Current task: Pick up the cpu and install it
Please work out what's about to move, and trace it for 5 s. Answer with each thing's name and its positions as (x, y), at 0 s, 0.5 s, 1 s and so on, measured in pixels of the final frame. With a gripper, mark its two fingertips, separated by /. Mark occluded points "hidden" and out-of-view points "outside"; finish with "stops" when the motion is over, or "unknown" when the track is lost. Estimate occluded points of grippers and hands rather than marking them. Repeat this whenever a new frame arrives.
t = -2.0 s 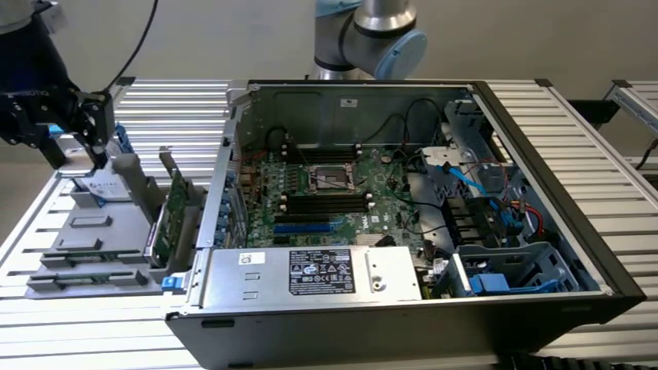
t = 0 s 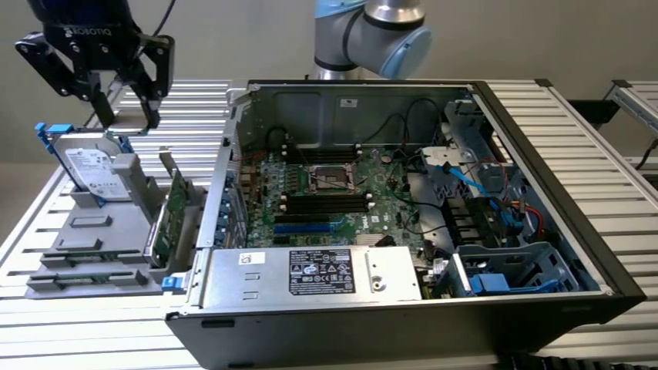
silver square CPU chip: (129, 123) (145, 121) (159, 119) (172, 117) (184, 114) (202, 110) (217, 107) (232, 104) (247, 102) (262, 99) (277, 96)
gripper: (154, 127)/(115, 127) (170, 125)/(130, 126) (184, 124)/(145, 124) (196, 122)/(158, 122) (207, 119)/(170, 119) (223, 114)/(187, 114) (237, 112)/(202, 112) (252, 109)/(216, 110) (265, 107)/(231, 107) (281, 104)/(247, 104) (294, 101)/(262, 101)

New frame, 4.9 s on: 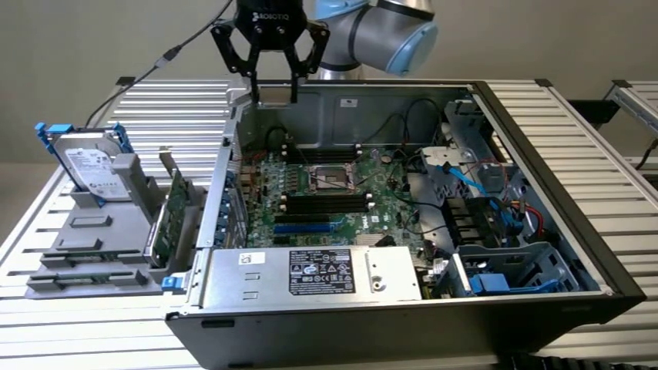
silver square CPU chip: (275, 97) (289, 96) (304, 95) (318, 95) (330, 97) (340, 101) (339, 105) stops
gripper: (292, 101)/(259, 102) (304, 99)/(272, 99) (317, 97)/(286, 97) (332, 98)/(302, 98) (347, 101)/(318, 101) (354, 105)/(324, 105) (353, 109)/(324, 109) stops

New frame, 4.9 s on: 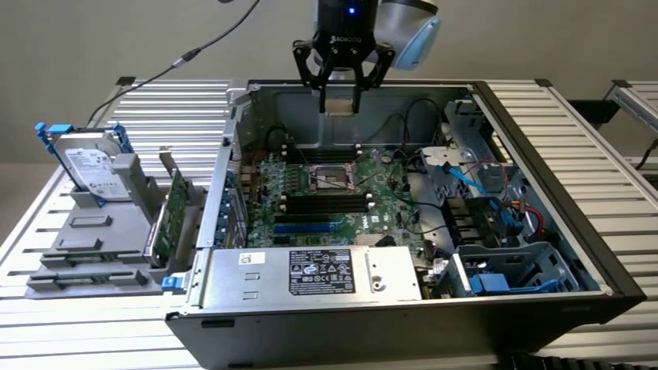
silver square CPU chip: (338, 107) (338, 108) (336, 109) (335, 110) (334, 111) (333, 114) (332, 116) (332, 119) (331, 122) (330, 125) (330, 129)
gripper: (352, 111)/(324, 111) (351, 112)/(323, 111) (350, 114)/(322, 111) (350, 115)/(322, 111) (349, 118)/(321, 112) (348, 120)/(321, 113) (347, 123)/(321, 114) (345, 126)/(321, 117) (344, 130)/(322, 119) (343, 133)/(322, 121) (341, 137)/(323, 124)

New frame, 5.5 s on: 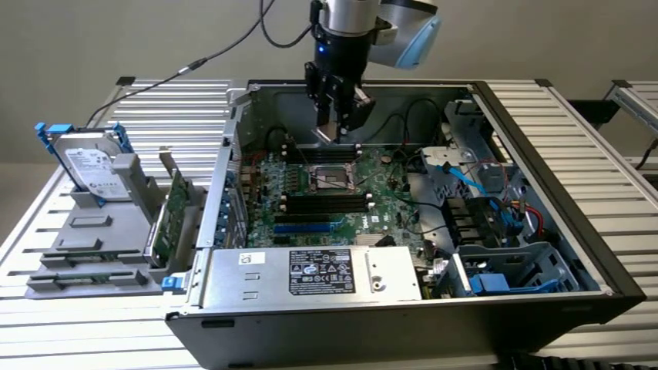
silver square CPU chip: (329, 133) (328, 136) (329, 139) (330, 142) (330, 145) (330, 148) (331, 150) (331, 152) stops
gripper: (340, 141)/(324, 127) (339, 146)/(325, 130) (337, 149)/(326, 133) (336, 153)/(327, 137) (335, 157)/(328, 140) (334, 160)/(329, 143) (333, 164)/(330, 146) (332, 166)/(331, 149) stops

